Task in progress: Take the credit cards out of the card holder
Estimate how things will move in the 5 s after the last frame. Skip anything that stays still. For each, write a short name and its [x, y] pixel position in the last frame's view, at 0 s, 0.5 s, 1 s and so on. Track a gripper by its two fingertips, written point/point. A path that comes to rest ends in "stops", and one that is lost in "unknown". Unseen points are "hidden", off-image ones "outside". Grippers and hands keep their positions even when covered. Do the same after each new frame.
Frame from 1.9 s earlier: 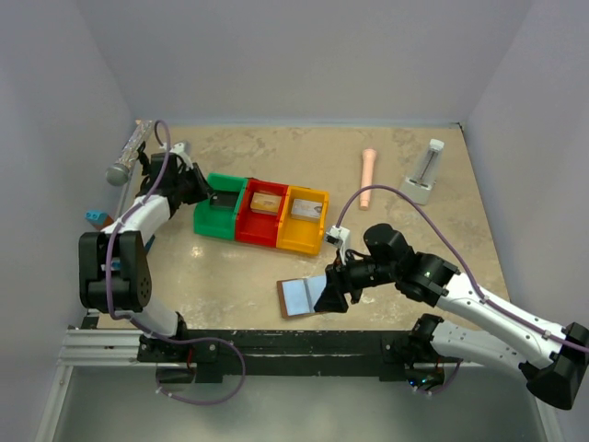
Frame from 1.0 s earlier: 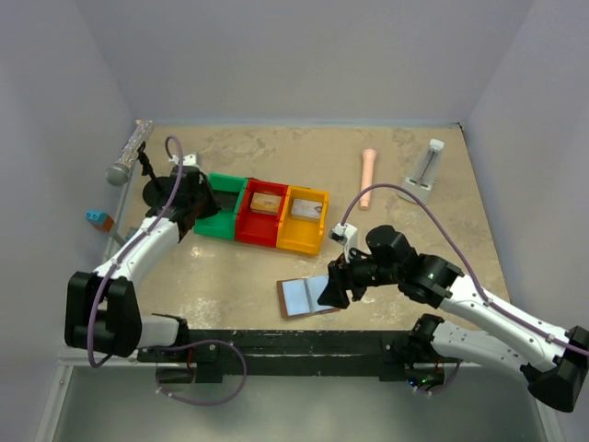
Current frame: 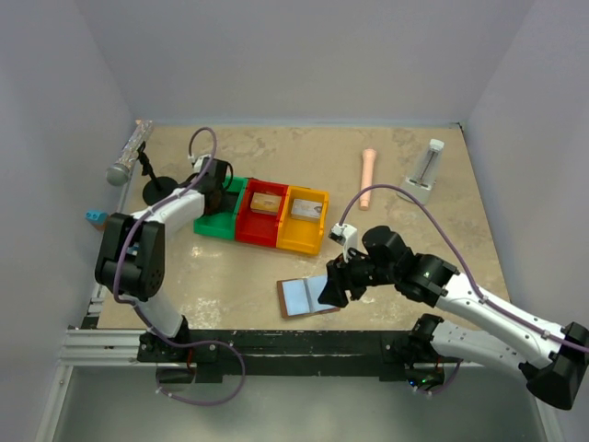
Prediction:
robot's left gripper: [219, 208]/[219, 208] [220, 211]/[220, 211] [218, 212]/[218, 212] [218, 213]/[218, 213] [252, 237]/[255, 237] [271, 282]/[276, 282] [271, 285]/[276, 285] [282, 288]/[286, 288] [299, 282]/[308, 284] [313, 288]/[325, 292] [310, 292]/[319, 295]
robot's right gripper: [319, 299]/[329, 289] [319, 300]/[329, 289] [318, 299]/[329, 288] [318, 297]/[329, 286] [333, 279]/[358, 271] [334, 289]/[355, 285] [341, 288]/[352, 287] [340, 286]/[340, 286] [336, 289]/[336, 289] [332, 291]/[332, 291] [330, 292]/[330, 292]

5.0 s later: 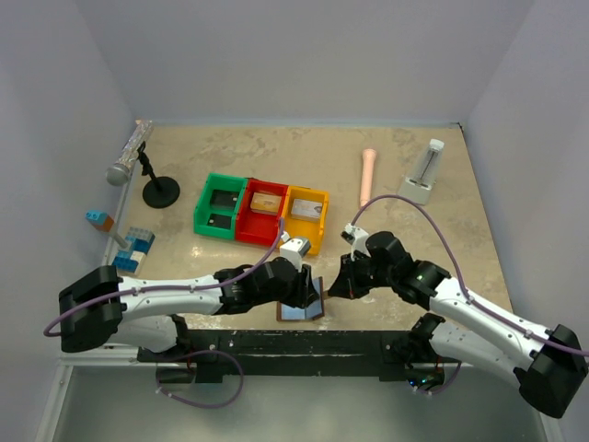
robot's left gripper: [310, 292]/[319, 295] [308, 294]/[318, 297] [308, 294]/[318, 297] [298, 292]/[310, 294] [285, 292]/[297, 294] [284, 287]/[296, 290] [294, 290]/[307, 294] [296, 290]/[310, 293] [288, 288]/[301, 291] stops
robot's right gripper: [330, 292]/[330, 292] [328, 290]/[328, 290] [325, 292]/[325, 292] [320, 296]/[320, 296] [320, 293]/[320, 293] [321, 292]/[321, 292] [317, 293]/[317, 293] stops

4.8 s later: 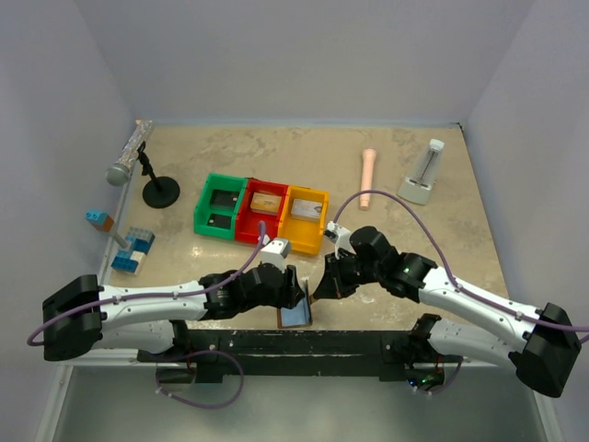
brown card holder with blue sleeves: [294, 306] [298, 305] [301, 305] [301, 305] [301, 305] [303, 305] [305, 305] [306, 304] [306, 305] stops
robot's left gripper: [290, 290]/[304, 293] [293, 289]/[306, 293] [294, 291]/[306, 294] [294, 290]/[306, 293] [305, 287]/[317, 292] [317, 285]/[329, 290] [317, 284]/[330, 289] [286, 282]/[300, 285] [271, 296]/[283, 297] [275, 292]/[287, 293] [278, 296]/[290, 298]
robot's right gripper: [315, 295]/[315, 295] [315, 295]/[315, 295] [315, 295]/[315, 295] [316, 294]/[316, 294] [320, 297]/[321, 297] [323, 302]/[337, 297] [327, 301]/[335, 299] [336, 299]/[336, 299] [338, 305]/[338, 305] stops

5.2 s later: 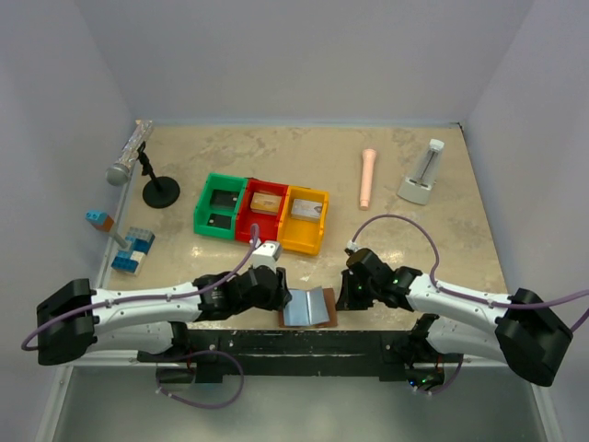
robot's left gripper: [279, 293]/[291, 295] [288, 288]/[300, 291] [288, 294]/[300, 297] [286, 296]/[298, 298] [283, 296]/[295, 298] [284, 299]/[296, 301] [288, 300]/[300, 303] [290, 299]/[302, 302] [290, 298]/[302, 301] [297, 295]/[309, 299] [301, 293]/[313, 297]
robot's right gripper: [337, 308]/[337, 308] [337, 307]/[337, 307] [337, 307]/[337, 307] [336, 308]/[337, 308] [336, 308]/[336, 308] [336, 308]/[336, 308] [336, 308]/[336, 308] [334, 308]/[338, 307] [330, 307]/[347, 306] [328, 299]/[347, 298] [329, 300]/[348, 299]

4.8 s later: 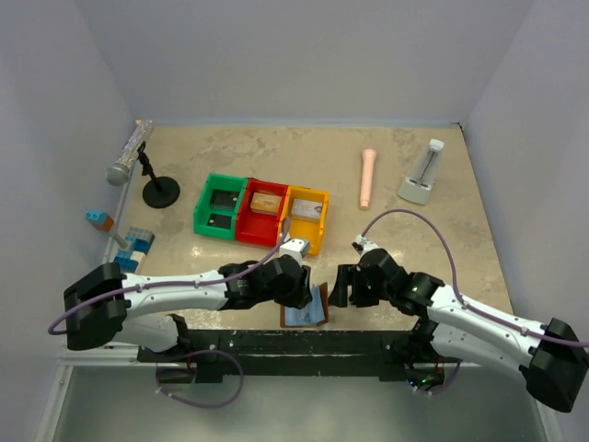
robot's left gripper: [300, 294]/[312, 297] [305, 292]/[317, 296] [306, 291]/[318, 296] [306, 292]/[318, 296] [300, 292]/[312, 296] [287, 289]/[299, 292] [300, 296]/[309, 299] [295, 300]/[303, 302] [293, 302]/[300, 304] stops
robot's right gripper: [329, 300]/[348, 299] [334, 297]/[354, 296] [338, 297]/[355, 296] [332, 289]/[332, 288] [328, 305]/[328, 305] [328, 305]/[328, 305] [323, 293]/[325, 292] [313, 301]/[321, 300] [307, 303]/[315, 302] stops

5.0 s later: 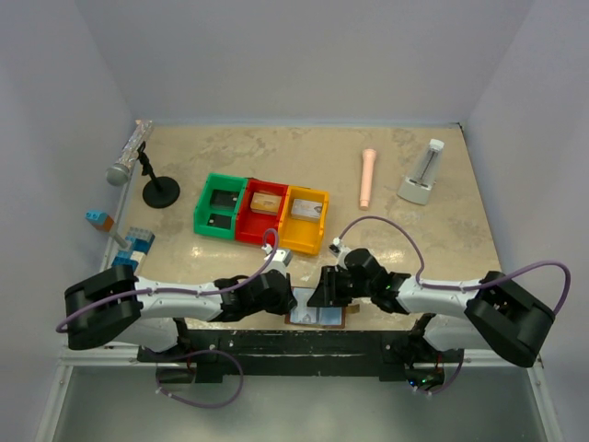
silver credit card: [305, 307] [306, 306] [306, 304] [306, 304] [306, 303] [306, 302] [306, 302] [309, 301] [311, 300] stops
robot's right gripper: [308, 304]/[315, 304] [309, 304]/[316, 304] [309, 297]/[316, 299] [306, 296]/[312, 298] [301, 294]/[306, 295] [304, 297]/[308, 298] [307, 296]/[310, 296] [310, 295]/[313, 296] [313, 295]/[316, 296] [316, 296]/[317, 296] [319, 295]/[319, 295]

